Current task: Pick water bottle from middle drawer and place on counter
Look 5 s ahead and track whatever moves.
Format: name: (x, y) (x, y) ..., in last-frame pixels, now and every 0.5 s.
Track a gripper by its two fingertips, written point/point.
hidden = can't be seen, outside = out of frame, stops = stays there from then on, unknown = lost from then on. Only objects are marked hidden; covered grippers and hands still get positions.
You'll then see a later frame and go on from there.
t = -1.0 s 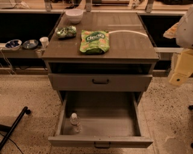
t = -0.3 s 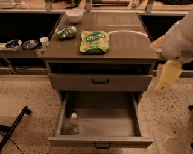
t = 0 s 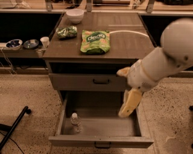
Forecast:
robot gripper: (117, 73)/(120, 116) (109, 81)/(113, 123) (105, 87)/(108, 128) (103, 84)/(104, 124) (100, 86)/(102, 125) (95, 86)/(96, 124) (93, 87)/(94, 123) (91, 90)/(91, 125) (87, 97)/(84, 131) (82, 100)/(79, 130) (77, 104)/(75, 129)

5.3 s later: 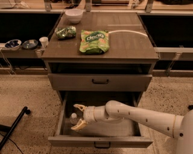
clear plastic water bottle: (76, 123) (79, 118) (82, 112) (88, 104) (103, 88) (116, 81) (119, 72) (121, 52) (125, 36) (128, 30) (129, 27)
robot gripper: (74, 106)/(71, 129) (77, 104)/(75, 122) (79, 102)/(78, 116) (85, 95)/(85, 107) (99, 78)/(100, 90) (113, 69)/(114, 81) (115, 59)/(116, 71) (116, 38)/(118, 52) (120, 20)/(121, 32) (124, 14)/(123, 24) (126, 13)/(124, 21)

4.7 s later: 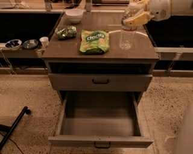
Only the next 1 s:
clear plastic water bottle: (129, 28) (130, 28) (132, 30)
robot gripper: (125, 12)/(124, 22) (127, 14)/(124, 22) (130, 16)/(127, 25)

